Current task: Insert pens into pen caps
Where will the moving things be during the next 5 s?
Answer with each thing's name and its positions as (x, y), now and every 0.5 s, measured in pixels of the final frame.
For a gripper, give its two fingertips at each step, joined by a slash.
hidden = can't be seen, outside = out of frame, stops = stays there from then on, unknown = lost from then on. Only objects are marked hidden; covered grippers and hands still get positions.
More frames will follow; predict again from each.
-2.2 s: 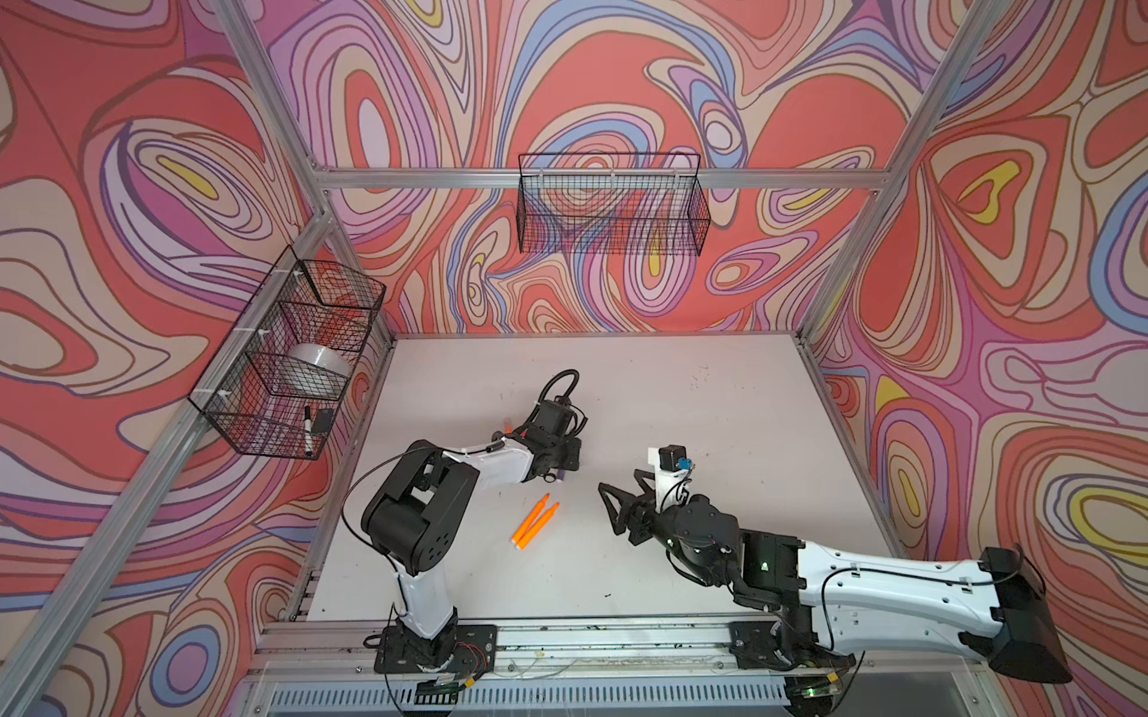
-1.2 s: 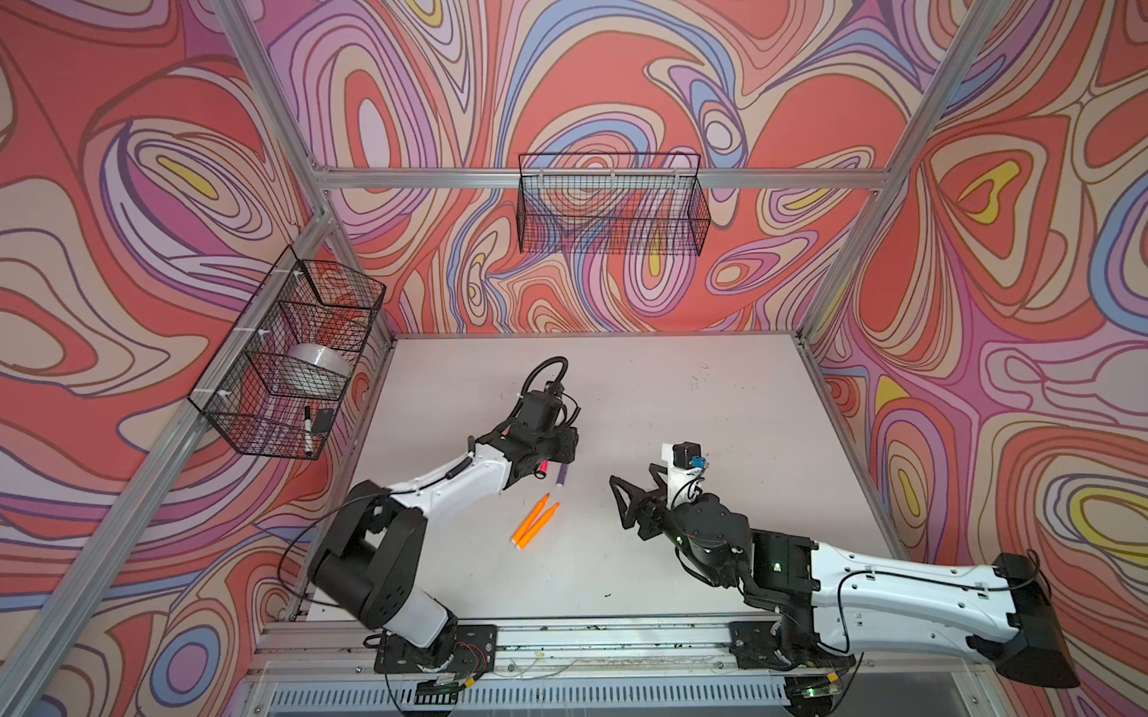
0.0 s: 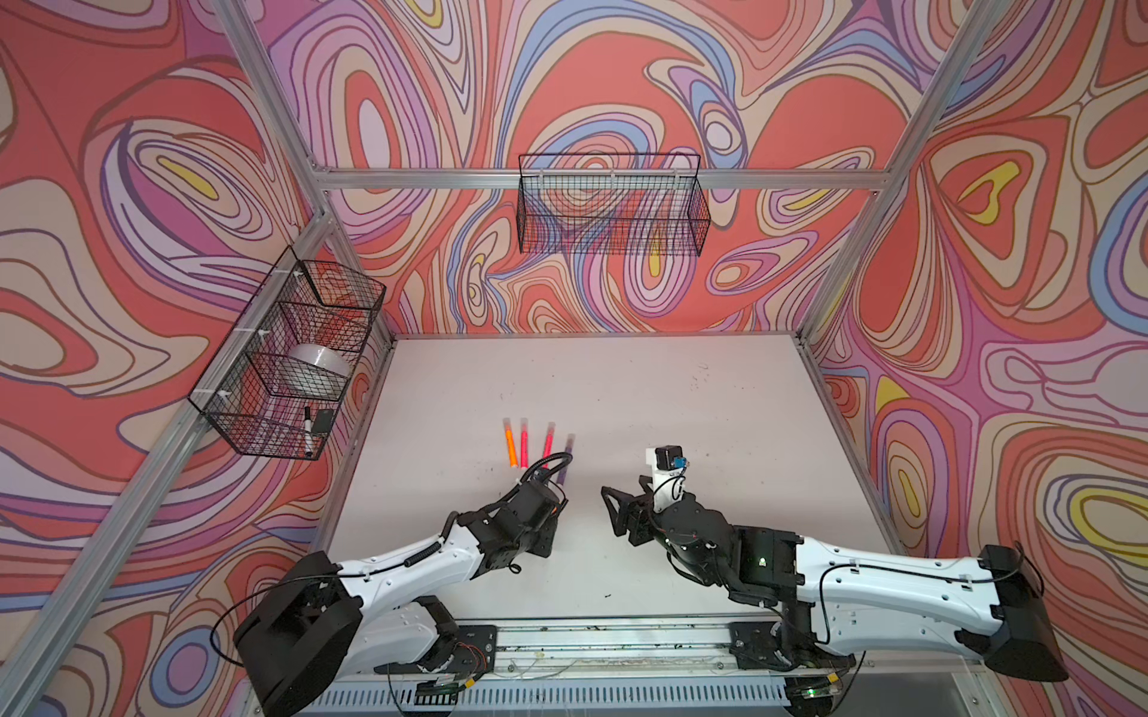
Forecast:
orange pen: hidden hidden hidden hidden hidden hidden (549, 545) hidden (592, 480) (601, 475) (605, 498)
robot's left gripper: (533, 523)/(553, 528) (540, 517)/(560, 524) (547, 525)/(561, 530) (544, 527)/(560, 533) (551, 528)/(557, 530) (547, 528)/(560, 533) (551, 532)/(559, 535) (564, 517)/(568, 519) (592, 479)/(597, 482) (604, 473)/(608, 477) (608, 494)/(612, 499)

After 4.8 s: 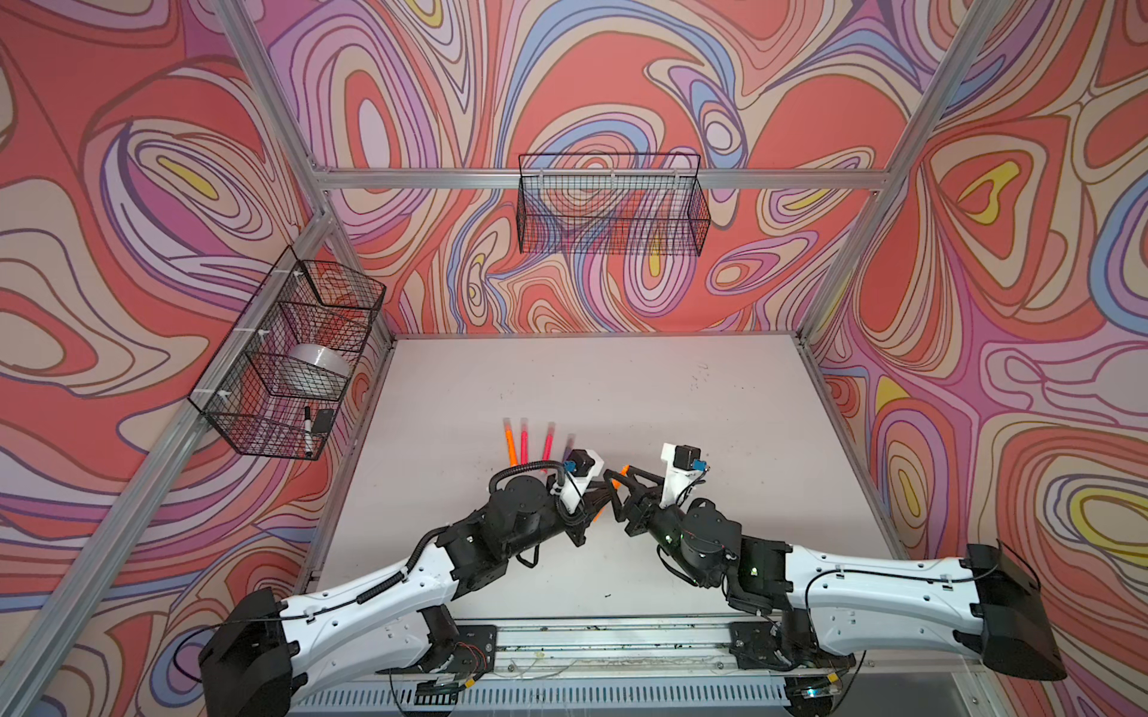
orange pen: (608, 491) (601, 507) (601, 505) (601, 505) (601, 505) (598, 503) (591, 491) (568, 462) stops
robot's left gripper: (611, 486)/(614, 491) (608, 493)/(612, 497) (608, 493)/(612, 497) (608, 493)/(612, 497) (608, 493)/(611, 498) (606, 492)/(614, 502) (605, 494)/(607, 496) (563, 452)/(569, 454) (564, 461)/(570, 463) stops
robot's right gripper: (606, 472)/(626, 469) (608, 466)/(627, 464) (600, 462)/(619, 461) (601, 462)/(614, 462) (602, 464)/(606, 464) (595, 468)/(598, 468) (586, 467)/(594, 467) (611, 469)/(633, 469) (633, 485)/(657, 486) (635, 483)/(644, 484) (634, 479)/(640, 480)

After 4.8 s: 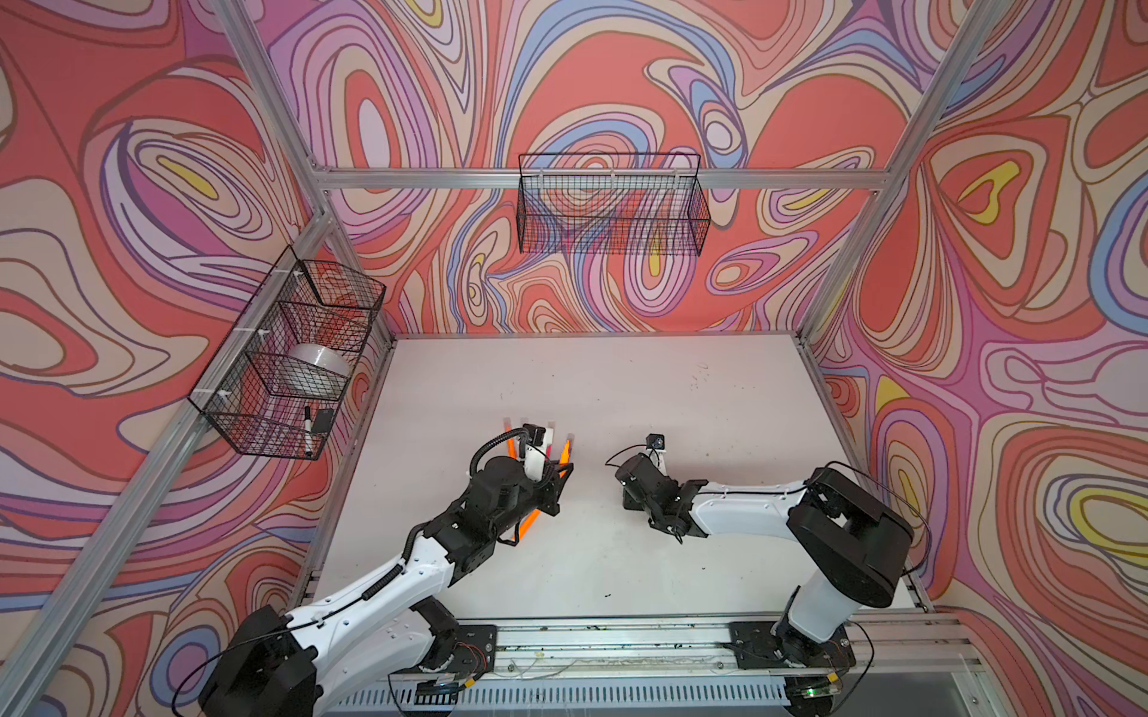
orange pen: (561, 462) (561, 464) (561, 464) (561, 464) (562, 464) (564, 466) (569, 475) (569, 475) (569, 475) (573, 478) (584, 486)
robot's right gripper: (635, 482)/(642, 482) (636, 481)/(640, 482) (643, 486)/(647, 486) (659, 497)/(661, 498) (670, 503)/(677, 505) (662, 485)/(676, 487) (671, 485)/(686, 486) (674, 494)/(686, 495) (678, 493)/(684, 494) (677, 493)/(682, 494) (681, 479)/(686, 480)

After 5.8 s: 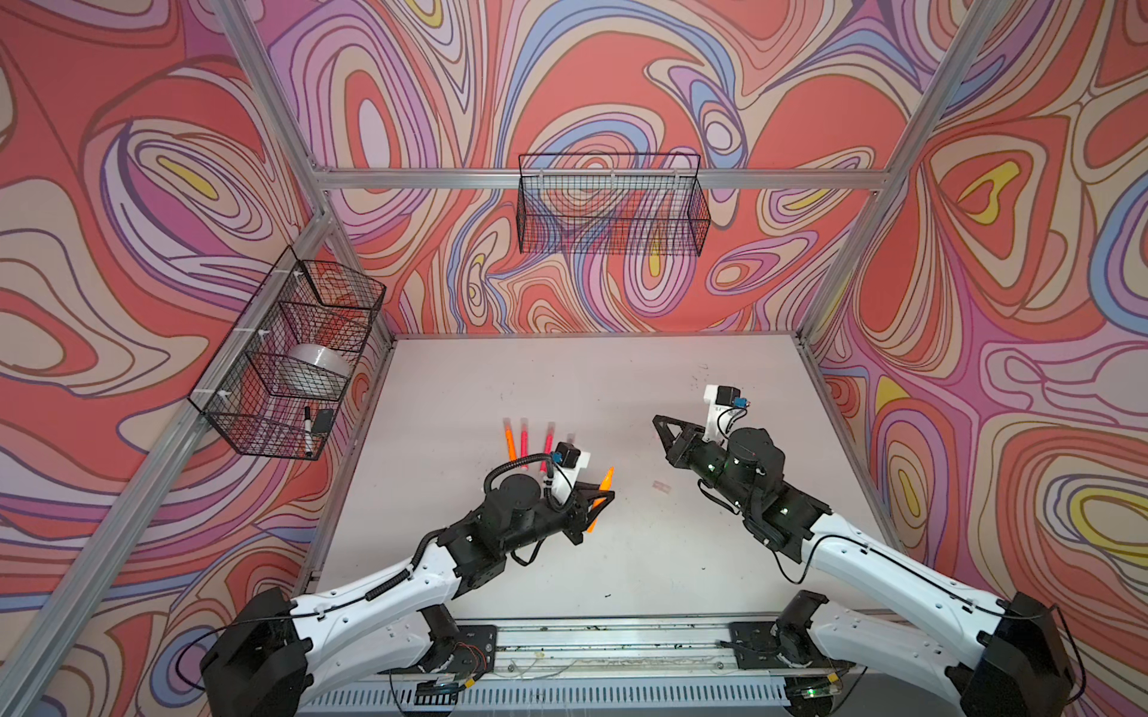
orange pen: (601, 498) (605, 487) (606, 482) (606, 482) (606, 482) (606, 482) (606, 480) (599, 471) (595, 474) (591, 477) (587, 480)
translucent pen cap: (655, 423) (629, 429) (617, 433) (615, 433) (616, 433) (615, 443) (613, 446) (603, 441) hidden hidden hidden
robot's left gripper: (608, 491)/(613, 495) (613, 481)/(617, 484) (615, 474)/(619, 478) (615, 474)/(620, 477) (616, 475)/(620, 478) (615, 474)/(619, 477) (614, 472)/(618, 474) (606, 462)/(610, 465) (604, 471)/(608, 476) stops
robot's right gripper: (656, 418)/(658, 418) (623, 423)/(625, 423) (614, 428)/(616, 428) (616, 428)/(618, 428) (618, 427)/(621, 427) (614, 439)/(617, 439) (614, 442)/(616, 442) (610, 454)/(621, 450) (615, 442)/(628, 436) (591, 434)/(601, 430) (592, 436)/(596, 434)

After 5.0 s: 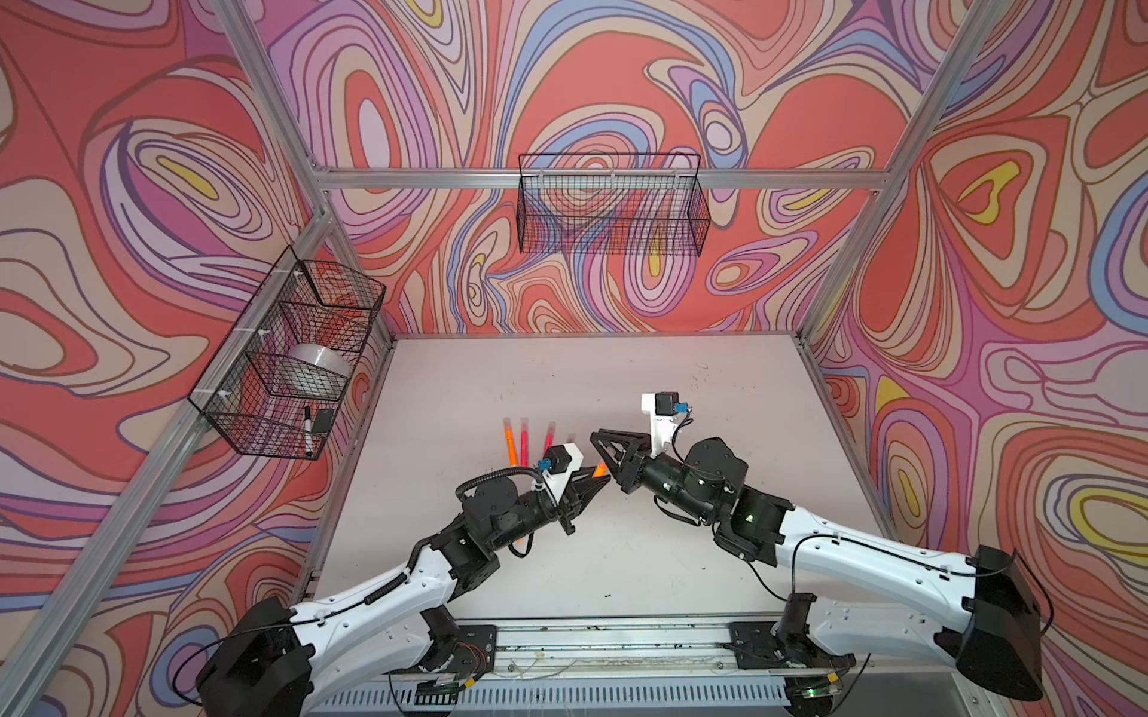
orange pen: (587, 480) (589, 475) (590, 473) (589, 478) (588, 483) (573, 461) (575, 457) (587, 467) stops
robot's left gripper: (604, 471)/(608, 476) (606, 462)/(610, 467) (601, 464)/(605, 469) (596, 468)/(600, 474) (601, 469)/(604, 474) (574, 429)/(579, 432) (572, 449)/(577, 451) (587, 457)/(592, 459) (588, 467)/(597, 470) (579, 462)/(602, 470) (536, 474)/(564, 481)
robot's right gripper: (592, 436)/(596, 434) (599, 428)/(602, 427) (597, 431)/(600, 430) (593, 437)/(596, 436) (596, 435)/(598, 434) (569, 475)/(593, 459) (595, 468)/(622, 457) (602, 467)/(633, 459) stops

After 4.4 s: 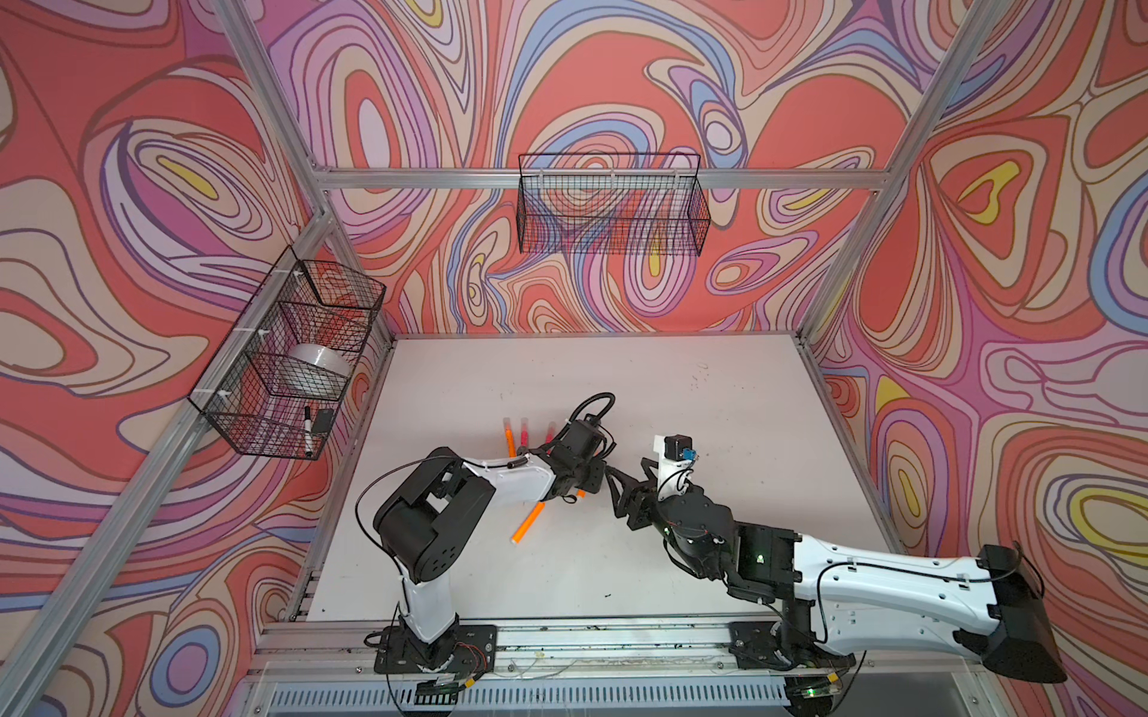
orange pen: (529, 520) (529, 520) (529, 520) (529, 520) hidden hidden (563, 488) (578, 485) (599, 481) (606, 486) (605, 499)
robot's left gripper: (581, 465)/(602, 472) (547, 460)/(575, 468) (517, 516)/(545, 520) (535, 511)/(546, 513) (541, 515)/(552, 517) (545, 521)/(552, 523) (555, 508)/(559, 509) (580, 474)/(584, 476) (600, 476)/(603, 478) (605, 478)/(608, 481) (608, 486)/(611, 490)

